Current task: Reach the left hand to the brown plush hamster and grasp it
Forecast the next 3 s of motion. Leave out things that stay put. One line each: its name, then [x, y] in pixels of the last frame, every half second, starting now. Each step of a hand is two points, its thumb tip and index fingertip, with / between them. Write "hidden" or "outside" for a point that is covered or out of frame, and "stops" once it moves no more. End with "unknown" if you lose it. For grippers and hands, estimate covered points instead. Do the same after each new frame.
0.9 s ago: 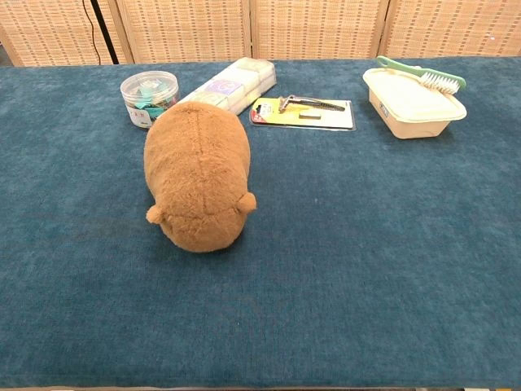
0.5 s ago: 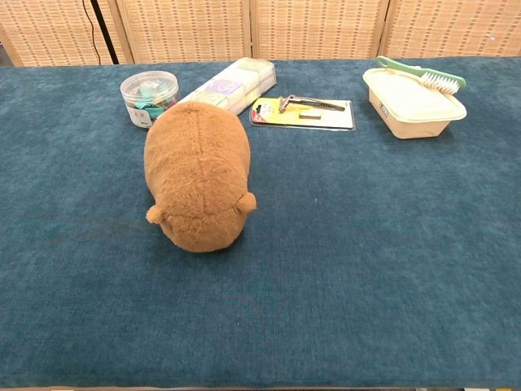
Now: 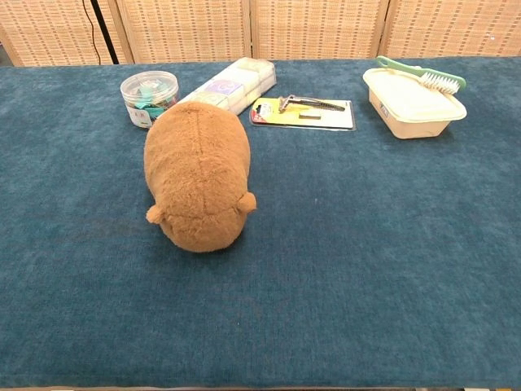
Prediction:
left robot hand: outside [1, 221]/[30, 149] [108, 231]/[128, 193] [142, 222]/[156, 183] [151, 220]/[163, 176] [155, 223]/[166, 177] [163, 221]/[162, 192]

